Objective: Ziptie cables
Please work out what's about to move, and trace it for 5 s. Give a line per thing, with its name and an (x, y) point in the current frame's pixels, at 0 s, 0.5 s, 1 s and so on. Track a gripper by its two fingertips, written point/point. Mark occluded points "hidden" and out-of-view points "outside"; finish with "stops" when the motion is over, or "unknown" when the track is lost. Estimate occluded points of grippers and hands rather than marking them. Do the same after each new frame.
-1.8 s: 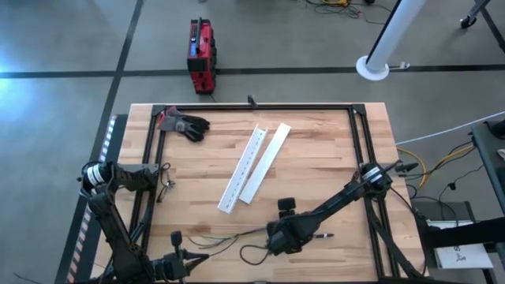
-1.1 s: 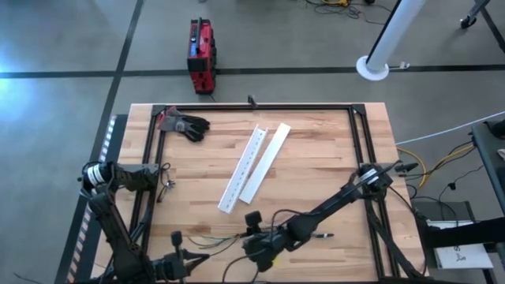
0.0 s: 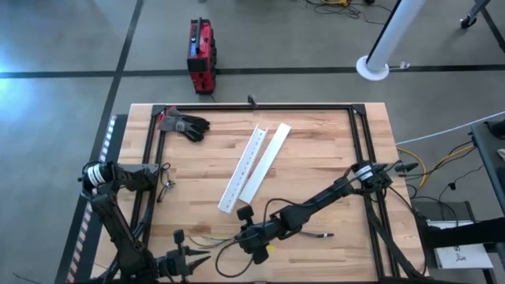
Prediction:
left gripper: (211, 252)/(211, 256) (223, 232)/(223, 244) (233, 230)/(231, 243) (239, 231)/(236, 242) (240, 232)/(238, 240) (240, 233)/(239, 238) stops

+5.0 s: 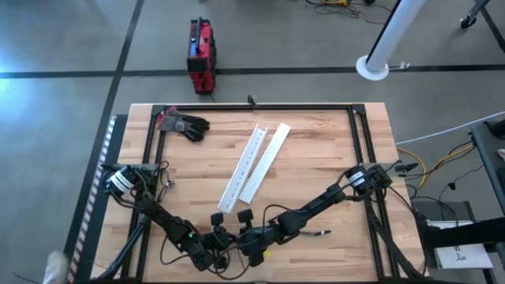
bundle of colored wires: (256, 234) (257, 234) (258, 234) (258, 234) (257, 234) (257, 234) (258, 233) (258, 233) (259, 232) (263, 221) (264, 221)
left gripper: (240, 236)/(239, 238) (240, 234)/(239, 236) (241, 234)/(240, 236) (240, 234)/(239, 237) (239, 235)/(238, 237) (237, 233)/(236, 236) (236, 232)/(235, 235) (236, 232)/(236, 235) (236, 231)/(236, 234) (237, 223)/(237, 227) (234, 210)/(238, 219)
right gripper: (235, 238)/(236, 241) (236, 236)/(237, 239) (238, 234)/(239, 237) (236, 234)/(237, 239) (234, 234)/(235, 240) (244, 230)/(245, 237) (260, 229)/(261, 236) (280, 230)/(281, 235) (300, 230)/(301, 234) (320, 207)/(320, 211) (316, 215)/(316, 219)

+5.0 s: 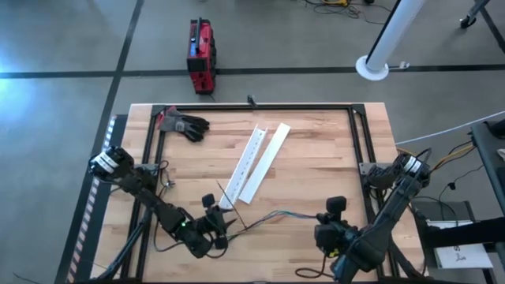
bundle of colored wires: (264, 221) (264, 222) (263, 223) (259, 227) (255, 232) (251, 236) (231, 228) (224, 211) (229, 198) (230, 197) (234, 192)
white slotted cable duct: (242, 170) (243, 169) (246, 169) (254, 181) (262, 192) (270, 204) stops
flat white duct cover: (265, 163) (265, 163) (265, 163) (279, 197) (292, 231) (306, 265) stops
left gripper: (234, 210)/(238, 219) (234, 194)/(238, 206) (233, 201)/(235, 205) (231, 203)/(233, 207) (230, 204)/(230, 208) (229, 206)/(228, 210) (211, 222)/(210, 228) (205, 231)/(203, 238) (211, 225)/(211, 235) (217, 219)/(219, 232) (216, 214)/(217, 219)
right gripper: (316, 215)/(316, 219) (305, 227)/(305, 230) (305, 229)/(305, 232) (301, 227)/(301, 231) (297, 226)/(297, 229) (294, 225)/(294, 228) (256, 203)/(256, 206) (247, 182)/(247, 185) (259, 171)/(259, 174) (261, 170)/(261, 174) (263, 177)/(263, 181)

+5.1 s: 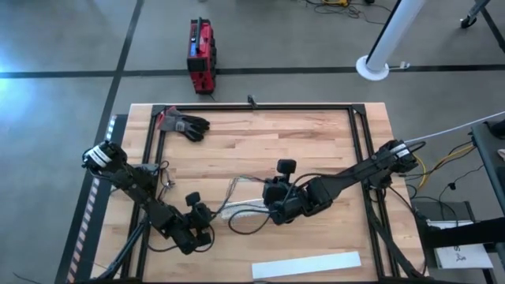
bundle of colored wires: (234, 191) (251, 203) (260, 205) stops
left gripper: (215, 213)/(216, 215) (217, 212)/(217, 215) (219, 212)/(219, 215) (221, 211)/(221, 213) (221, 210)/(221, 212) (225, 214)/(225, 217) (230, 219)/(230, 221) (233, 220)/(234, 224) (236, 221)/(237, 227) stops
right gripper: (264, 179)/(264, 182) (287, 201)/(287, 204) (301, 197)/(301, 200) (308, 198)/(308, 201) (302, 199)/(302, 202) (303, 200)/(303, 205) (303, 205)/(303, 213) (297, 227)/(297, 241) (291, 249)/(292, 270) (282, 254)/(283, 276) (273, 256)/(275, 277)

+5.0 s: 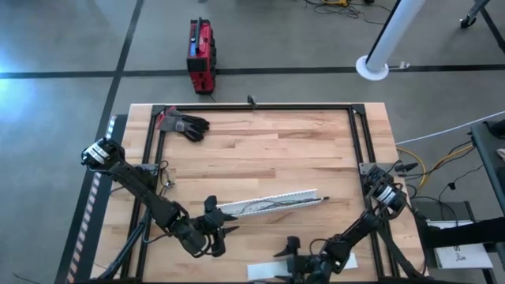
bundle of colored wires: (260, 207) (260, 207) (260, 207) (260, 207) (260, 207) (260, 207) (260, 207) (260, 207) (258, 209) (254, 213) (252, 215)
white slotted cable duct: (267, 204) (267, 204) (267, 204) (267, 204) (267, 204) (267, 204) (267, 204) (267, 204) (265, 205) (261, 210) (259, 212)
flat white duct cover: (302, 267) (303, 262) (303, 257) (303, 255) (302, 255) (302, 254) (302, 254) (302, 253) (305, 242) (310, 226) (310, 224)
left gripper: (238, 219)/(240, 226) (239, 219)/(241, 228) (240, 220)/(242, 229) (241, 215)/(244, 227) (242, 207)/(246, 222) (244, 199)/(248, 218) (246, 195)/(248, 215) (245, 198)/(247, 215) (241, 201)/(242, 217) (231, 206)/(232, 221) (229, 208)/(230, 225)
right gripper: (273, 256)/(275, 277) (271, 252)/(273, 272) (270, 248)/(271, 267) (269, 247)/(270, 265) (269, 247)/(270, 264) (268, 247)/(269, 263) (268, 247)/(269, 263) (268, 247)/(269, 263) (271, 235)/(271, 251) (275, 218)/(275, 233) (274, 217)/(275, 233)

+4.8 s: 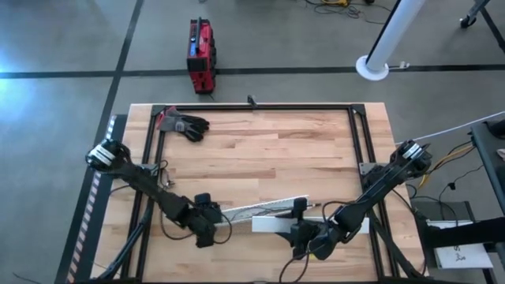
bundle of colored wires: (252, 215) (252, 216) (252, 216) (250, 222) (248, 227) stops
white slotted cable duct: (259, 211) (258, 212) (258, 213) (254, 220) (252, 227) stops
left gripper: (221, 209)/(222, 225) (241, 206)/(242, 225) (257, 204)/(256, 224) (253, 213)/(254, 230) (250, 220)/(252, 235) stops

